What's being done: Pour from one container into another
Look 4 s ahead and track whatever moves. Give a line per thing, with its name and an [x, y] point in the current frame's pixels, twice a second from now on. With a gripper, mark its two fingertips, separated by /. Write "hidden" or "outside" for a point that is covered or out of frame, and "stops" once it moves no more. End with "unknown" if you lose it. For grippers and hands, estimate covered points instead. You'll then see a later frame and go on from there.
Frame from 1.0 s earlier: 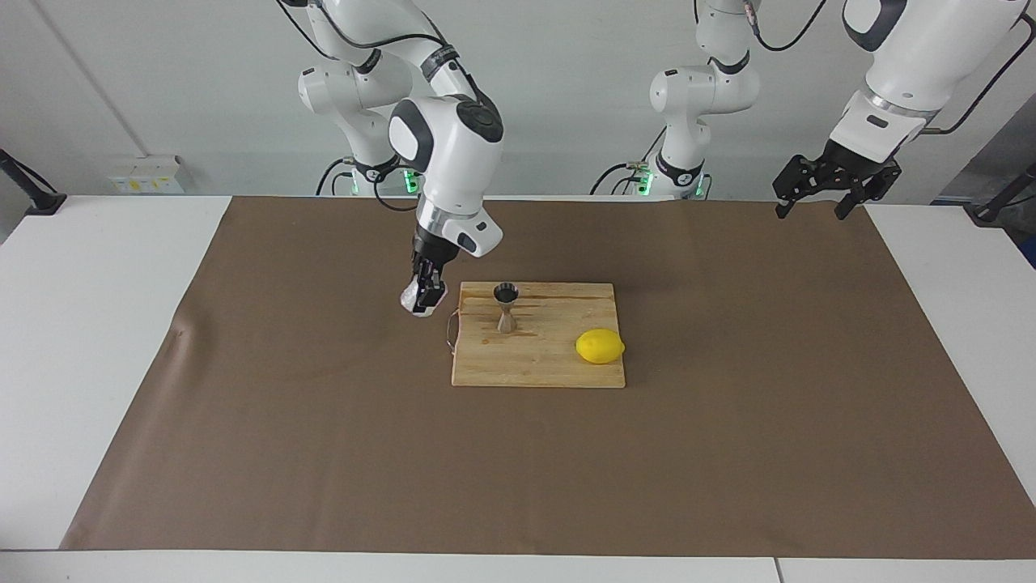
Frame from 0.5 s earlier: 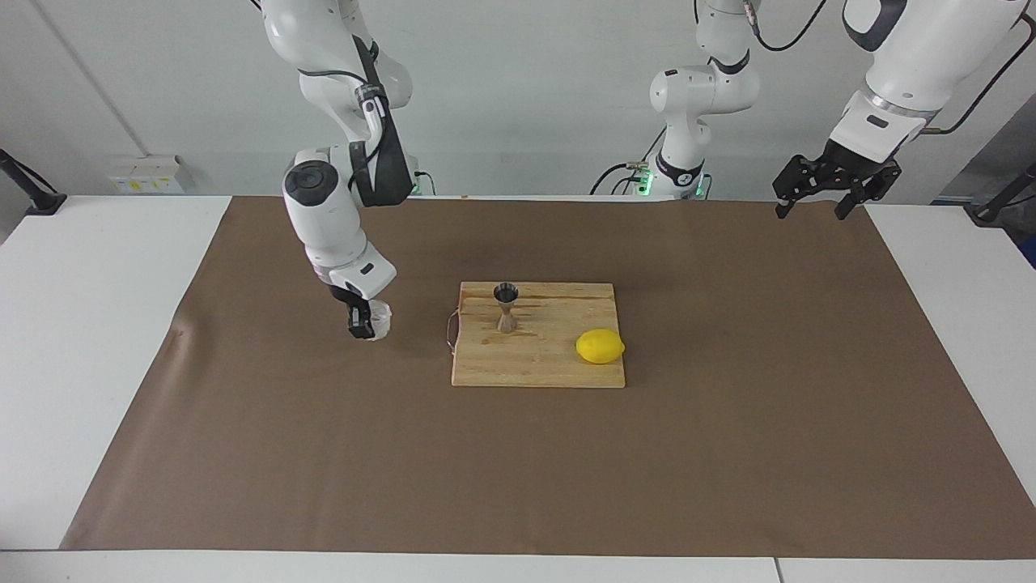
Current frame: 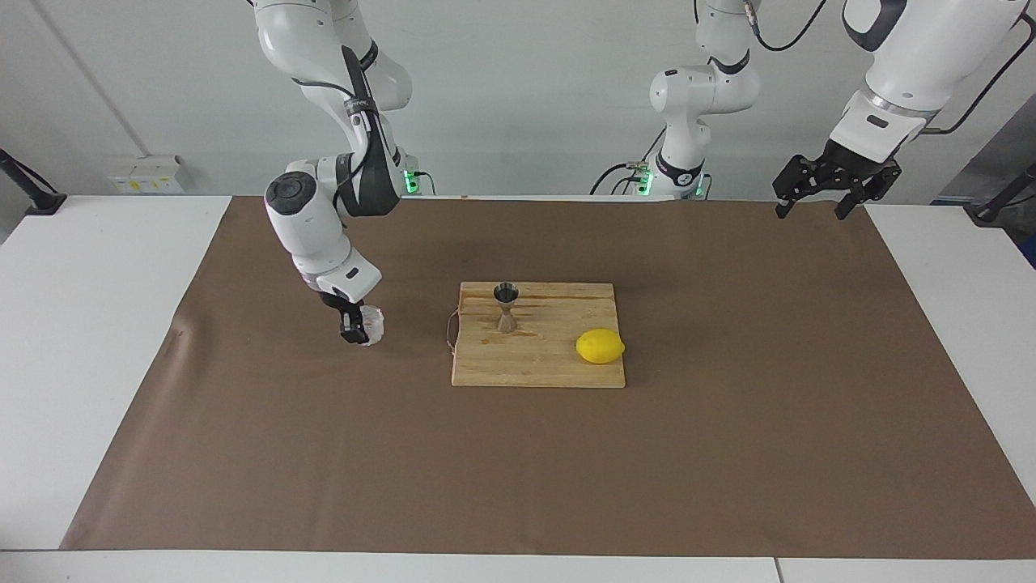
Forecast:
left gripper: [359, 342]/[369, 325] [360, 342]/[369, 325] [349, 334]/[360, 311] [315, 303]/[340, 267] [271, 272]/[332, 254] [280, 243]/[340, 244] [297, 229]/[356, 236] [281, 209]/[341, 220] [275, 207]/[335, 219]

